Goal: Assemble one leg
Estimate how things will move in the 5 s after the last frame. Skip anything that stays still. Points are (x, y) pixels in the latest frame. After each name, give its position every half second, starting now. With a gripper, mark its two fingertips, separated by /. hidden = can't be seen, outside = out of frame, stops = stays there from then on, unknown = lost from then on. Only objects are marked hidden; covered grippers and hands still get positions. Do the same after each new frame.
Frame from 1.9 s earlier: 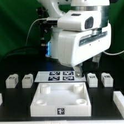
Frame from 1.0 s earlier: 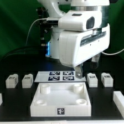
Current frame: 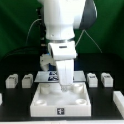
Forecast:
white square tabletop: (61, 99) (62, 99) (62, 99) (63, 100) (66, 101) (88, 107) (92, 108) stops
gripper: (64, 90)/(61, 81) (63, 93)/(62, 84) (62, 90)/(62, 87) (62, 89)/(62, 88) (67, 90)/(66, 89) (83, 94)/(83, 93) (88, 96)/(88, 95) (88, 97)/(87, 95) (88, 102)/(86, 91) (88, 102)/(86, 91) (91, 90)/(98, 81)

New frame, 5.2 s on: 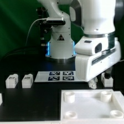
white table leg: (107, 80) (107, 80) (107, 80) (107, 80) (107, 80) (107, 80) (108, 79) (109, 78) (108, 68) (109, 56) (111, 57)
gripper: (97, 87)/(108, 79) (101, 83)/(118, 78) (105, 76)/(123, 72) (105, 78)/(123, 74) (104, 78)/(121, 76) (103, 80)/(120, 78) (108, 80)/(116, 79) (108, 80)/(116, 79) (106, 69)/(114, 67) (105, 53)/(114, 51) (106, 47)/(117, 46)

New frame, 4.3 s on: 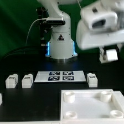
white table leg: (108, 56) (110, 57) (112, 58) (114, 62) (116, 80) (119, 98) (118, 100) (118, 102) stops
gripper: (106, 56)/(115, 54) (104, 53)/(114, 51) (109, 46)/(120, 45) (105, 50)/(116, 49) (107, 75)/(118, 74) (114, 87)/outside (112, 90)/(123, 87) (112, 93)/(123, 91) (106, 95)/outside (105, 95)/outside (111, 93)/outside

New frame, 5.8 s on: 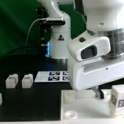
gripper: (103, 98)/outside (106, 99)/outside (112, 96)/outside (112, 94)/(122, 98) (117, 93)/(123, 98) (113, 91)/outside (107, 98)/outside (112, 96)/outside (112, 96)/outside (120, 94)/outside (111, 92)/outside

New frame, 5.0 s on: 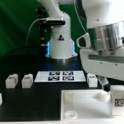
gripper: (111, 92)/outside (104, 95)/outside (115, 96)/outside (113, 95)/outside (113, 94)/(116, 98) (110, 90)/outside (105, 93)/outside (117, 96)/outside (114, 96)/outside (114, 94)/(120, 98) (111, 92)/outside

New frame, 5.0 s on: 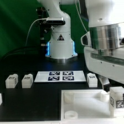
gripper: (111, 92)/outside (106, 94)/outside (106, 97)/outside (113, 96)/outside (116, 94)/(123, 99) (118, 94)/(120, 99) (115, 94)/outside (109, 96)/outside (110, 98)/outside (112, 97)/outside (118, 96)/(121, 101)

